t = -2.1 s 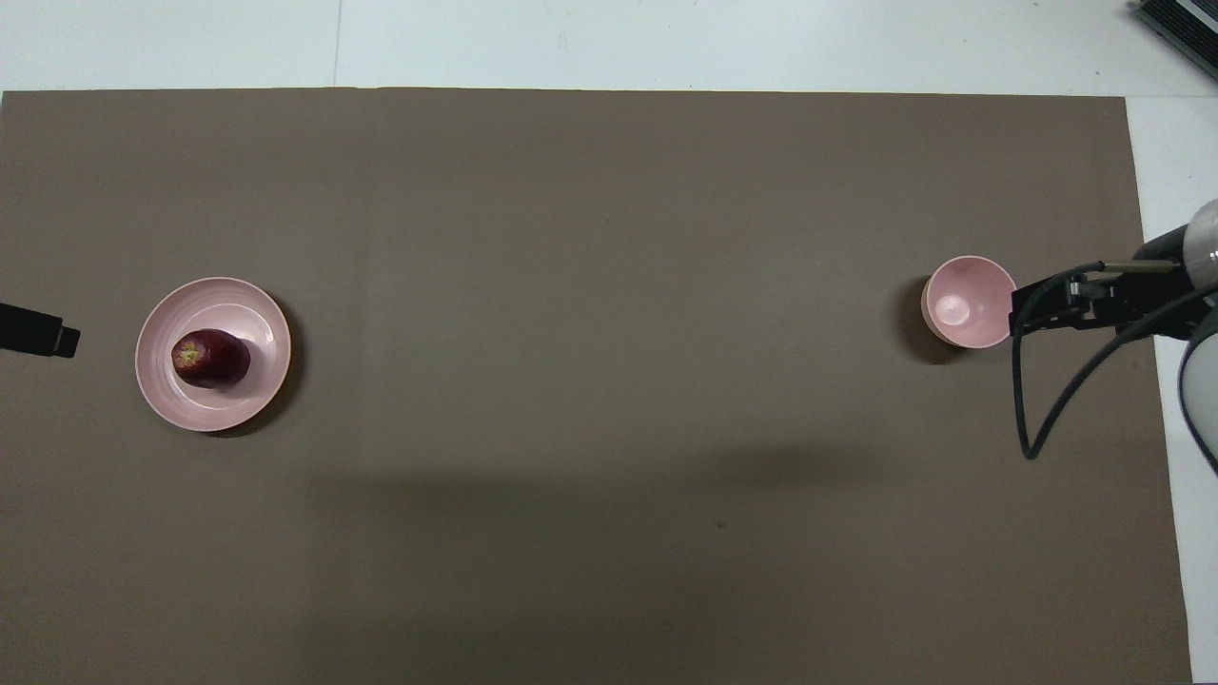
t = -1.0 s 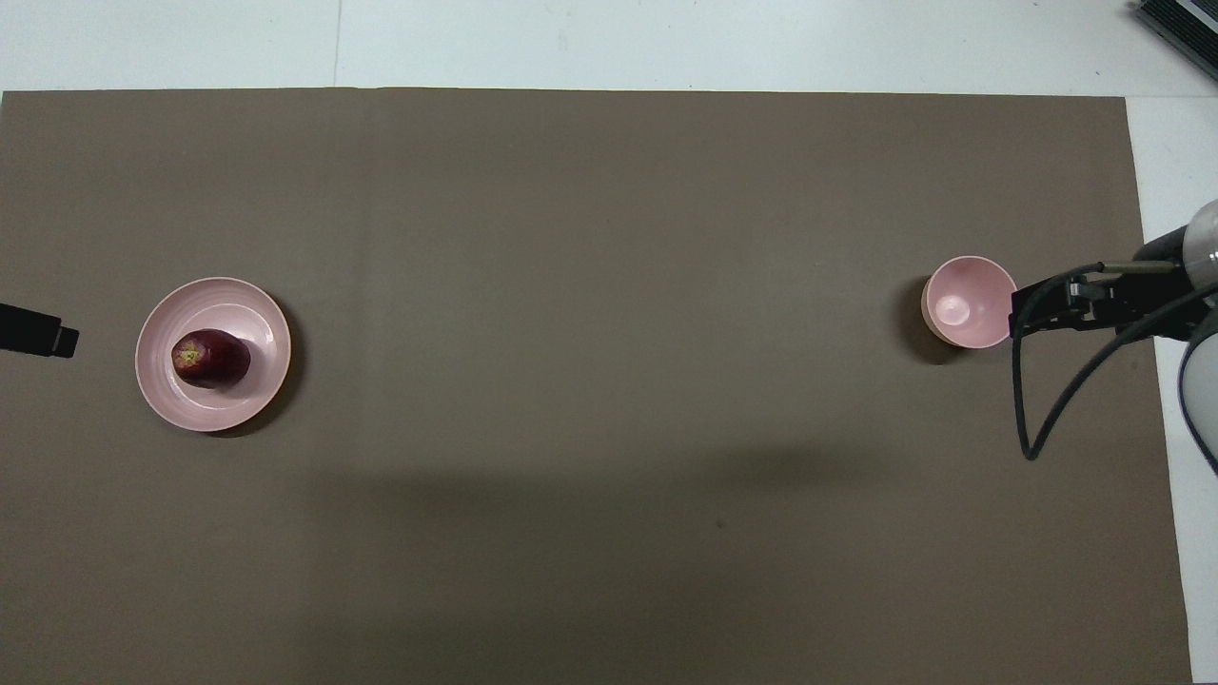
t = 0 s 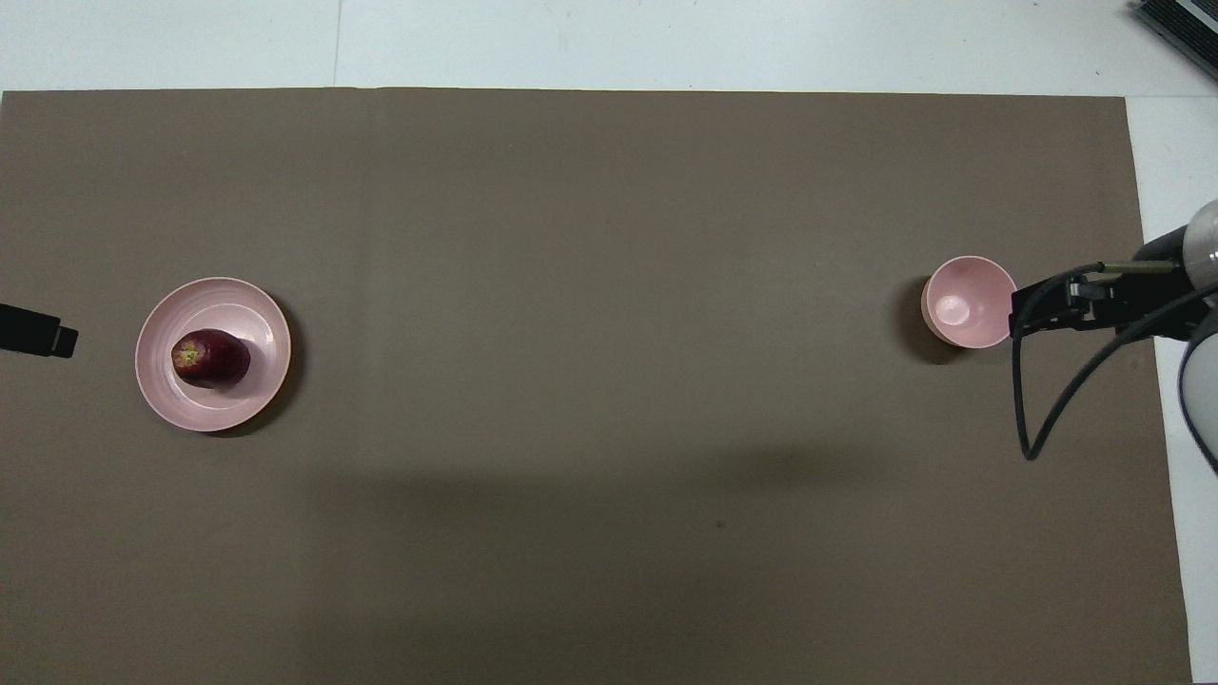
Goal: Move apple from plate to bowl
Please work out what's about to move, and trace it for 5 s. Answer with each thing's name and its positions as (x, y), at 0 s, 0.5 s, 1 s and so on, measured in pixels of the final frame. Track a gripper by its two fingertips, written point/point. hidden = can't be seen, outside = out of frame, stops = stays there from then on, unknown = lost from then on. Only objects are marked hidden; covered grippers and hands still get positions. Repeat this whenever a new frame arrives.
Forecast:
dark red apple: (211, 358) (211, 358) (211, 358) (211, 358) (211, 358) (211, 358) (211, 358) (211, 358) (213, 357) (224, 351) (317, 345)
robot's left gripper: (61, 341)/outside (61, 341)/outside (66, 341)/outside (133, 338)/(36, 323) (174, 348)/(89, 329) (196, 367)/(119, 349) (234, 349)/(163, 332) (237, 347)/(185, 335) (238, 347)/(187, 334) (246, 338)/(193, 323) (339, 323)/(290, 318)
robot's right gripper: (1118, 331)/(1017, 325) (1118, 331)/(1017, 325) (1118, 331)/(1017, 325) (1118, 331)/(1017, 325) (1118, 331)/(1017, 325) (1118, 331)/(1017, 325) (1120, 331)/(1019, 325) (1069, 346)/(976, 329) (960, 403)/(884, 351) (881, 436)/(821, 365) (819, 460)/(769, 378)

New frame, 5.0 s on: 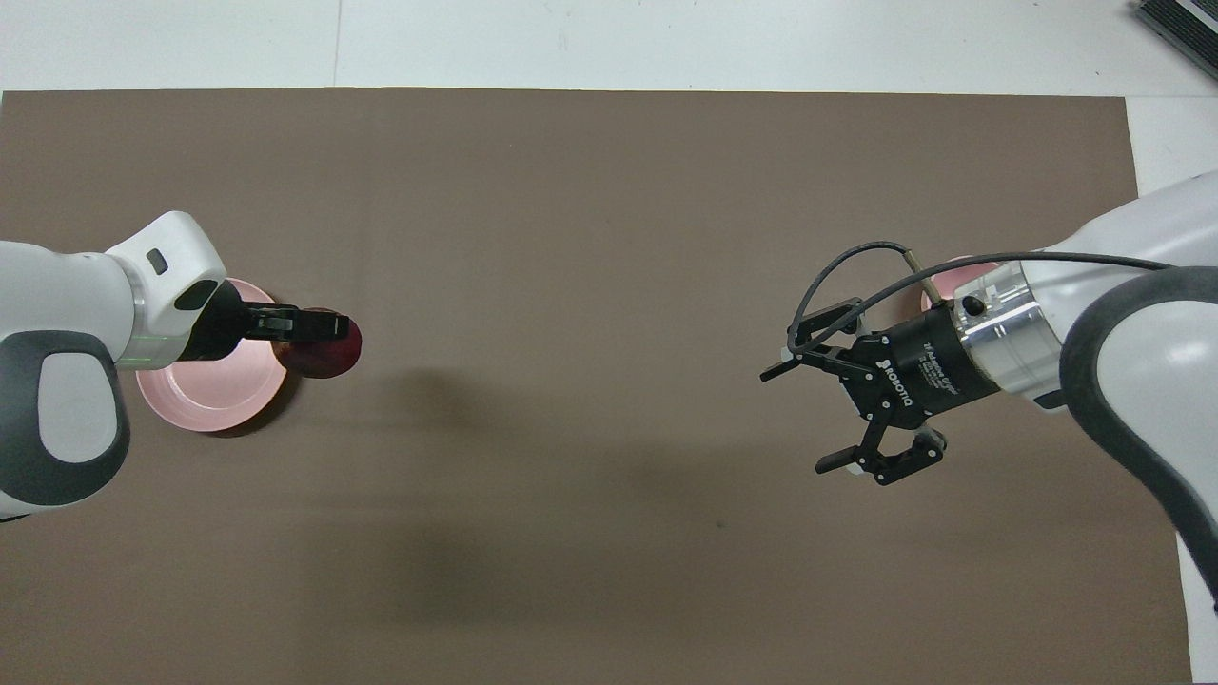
dark red apple: (320, 344) (423, 350) (496, 356) (548, 357) (581, 344) (603, 336) (603, 334) (608, 331) (654, 310) (705, 287) (763, 272)
robot's left gripper: (342, 322)/(294, 318) (452, 322)/(409, 325) (519, 328)/(477, 334) (573, 329)/(529, 337) (596, 311)/(551, 324) (622, 301)/(577, 316) (621, 298)/(577, 314) (629, 295)/(570, 319) (593, 326)/(527, 339) (452, 351)/(376, 345) (330, 311)/(242, 302)
robot's right gripper: (817, 461)/(767, 379) (749, 453)/(714, 367) (664, 410)/(647, 324) (664, 387)/(651, 301) (643, 378)/(634, 294) (603, 380)/(594, 294) (597, 368)/(590, 298) (598, 368)/(591, 297) (651, 347)/(639, 276) (700, 327)/(687, 256) (761, 303)/(738, 236)

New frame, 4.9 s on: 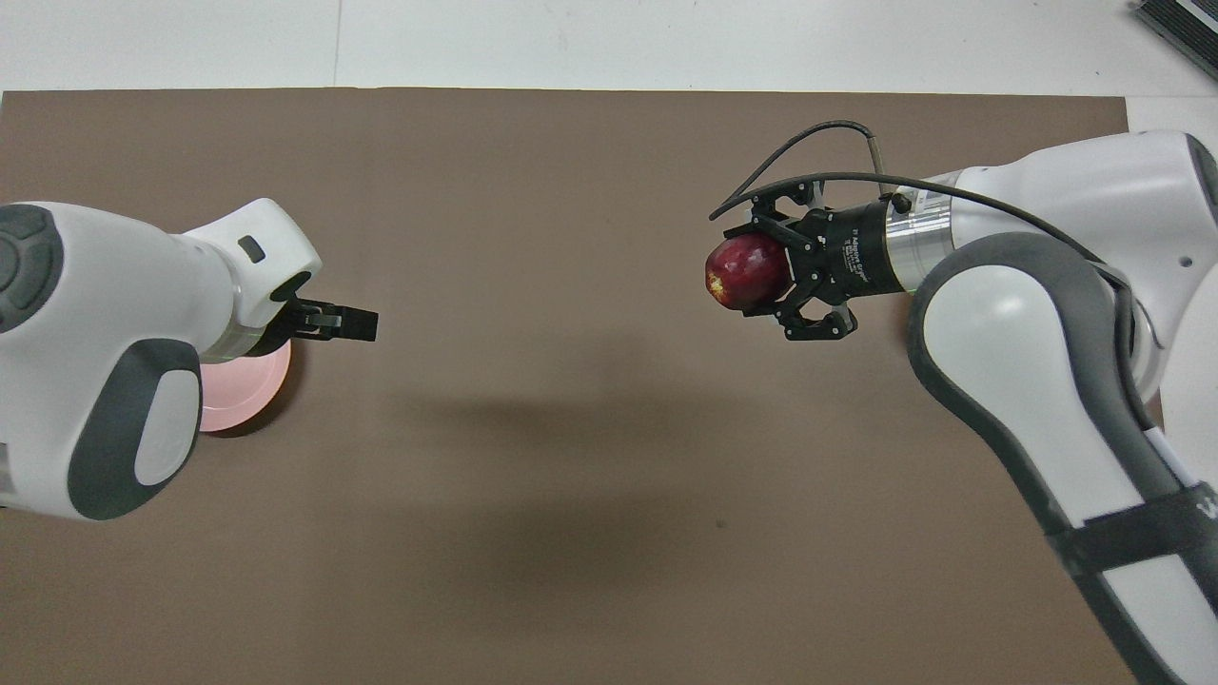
dark red apple: (748, 272) (802, 272) (867, 272) (962, 255) (987, 274) (970, 295) stops
robot's left gripper: (362, 324)/(279, 316) (260, 303)/(160, 290) (207, 308)/(99, 292) (125, 311)/(15, 291) (99, 310)/outside (99, 320)/outside (92, 346)/outside stops
robot's right gripper: (747, 306)/(729, 237) (806, 296)/(771, 238) (890, 279)/(834, 247) (990, 251)/(928, 240) (1015, 279)/(955, 273) (992, 297)/(937, 291) (1026, 278)/(955, 270) (1060, 287)/(980, 278) (1123, 323)/(1029, 312) (1162, 350)/(1058, 338) (1158, 334)/(1054, 324)

